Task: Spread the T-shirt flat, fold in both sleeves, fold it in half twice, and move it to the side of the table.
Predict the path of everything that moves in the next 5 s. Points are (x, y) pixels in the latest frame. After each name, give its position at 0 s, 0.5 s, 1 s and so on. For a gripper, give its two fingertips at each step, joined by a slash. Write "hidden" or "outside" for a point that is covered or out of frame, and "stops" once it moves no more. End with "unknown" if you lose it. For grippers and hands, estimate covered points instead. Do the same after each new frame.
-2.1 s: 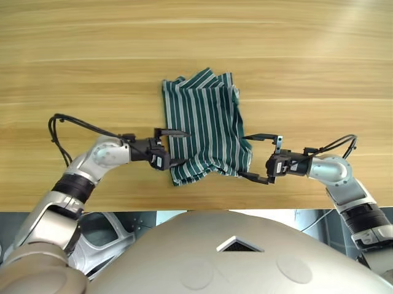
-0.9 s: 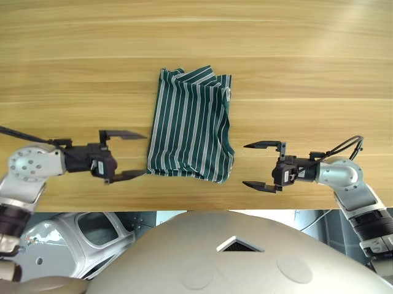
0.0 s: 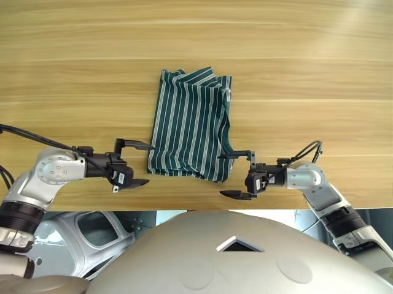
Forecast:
green striped T-shirt: (192, 126) (192, 126) (192, 125) (192, 126) (193, 125) (195, 124) (196, 125) (196, 126) (206, 148) (206, 142) (208, 113)
left gripper: (155, 148)/(149, 181) (160, 150)/(157, 170) (161, 161)/(160, 165) (161, 160)/(160, 164) (163, 160)/(161, 164) (165, 159)/(163, 164) (168, 163)/(166, 167) (171, 166)/(169, 170) (174, 181)/(172, 186) (170, 162)/(169, 168) (181, 92)/(181, 97)
right gripper: (217, 157)/(219, 192) (217, 157)/(220, 192) (219, 146)/(220, 175) (221, 180)/(222, 190) (220, 172)/(221, 185) (218, 164)/(219, 181) (219, 166)/(220, 177) (219, 169)/(221, 174) (235, 191)/(238, 196) (241, 159)/(243, 165) (245, 113)/(244, 118)

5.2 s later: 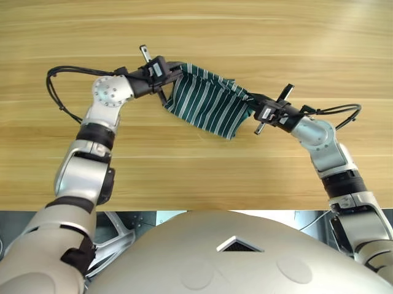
green striped T-shirt: (208, 102) (206, 99) (206, 85) (205, 81) (214, 80) (222, 78) (228, 86) (229, 107) (231, 129) (230, 134) (227, 130)
left gripper: (185, 64)/(186, 69) (193, 72)/(194, 75) (171, 66)/(181, 69) (105, 0)/(109, 0) (138, 22)/(140, 23) (170, 44)/(172, 46) (195, 72)/(196, 75) (207, 111)/(207, 113) (219, 149)/(219, 151) (216, 136)/(216, 139) (187, 92)/(187, 95)
right gripper: (247, 94)/(245, 99) (238, 94)/(236, 98) (276, 67)/(256, 78) (277, 37)/(243, 58) (255, 56)/(234, 70) (233, 74)/(225, 82) (220, 94)/(220, 97) (221, 113)/(221, 116) (222, 132)/(222, 135) (220, 138)/(220, 140) (218, 134)/(218, 137)

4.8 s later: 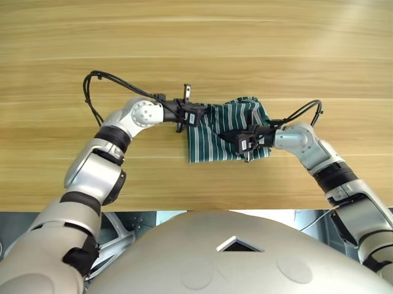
green striped T-shirt: (228, 130) (228, 130) (230, 129) (230, 129) (229, 119) (327, 102) (337, 107) (348, 113) (352, 115) stops
left gripper: (209, 108)/(209, 111) (172, 82)/(173, 85) (165, 78)/(166, 81) (165, 75)/(166, 78) (168, 80)/(169, 83) (164, 81)/(165, 84) (148, 77)/(149, 79) (132, 73)/(133, 74) (124, 72)/(126, 72) (122, 72)/(124, 72) (121, 72)/(123, 72)
right gripper: (218, 135)/(218, 137) (230, 112)/(229, 115) (235, 88)/(235, 91) (204, 111)/(204, 113) (212, 99)/(212, 101) (338, 91)/(336, 93) (306, 75)/(304, 77) (273, 59)/(271, 61) (265, 54)/(263, 55) (274, 55)/(272, 56) (283, 57)/(281, 57)

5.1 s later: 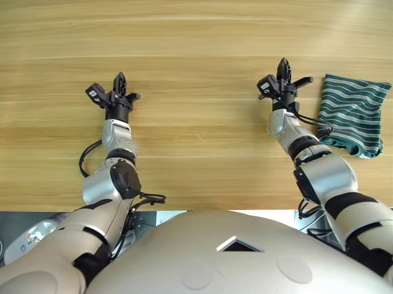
left gripper: (120, 72)/(122, 72) (119, 68)/(121, 69) (114, 69)/(116, 70) (113, 72)/(115, 73) (114, 73)/(115, 73) (114, 73)/(115, 73) (114, 73)/(115, 73) (114, 73)/(115, 73) (114, 73)/(115, 73) (111, 74)/(113, 74) (109, 74)/(111, 75)
right gripper: (285, 58)/(283, 58) (285, 53)/(284, 53) (279, 60)/(277, 61) (279, 63)/(277, 63) (281, 63)/(279, 63) (283, 62)/(282, 62) stops

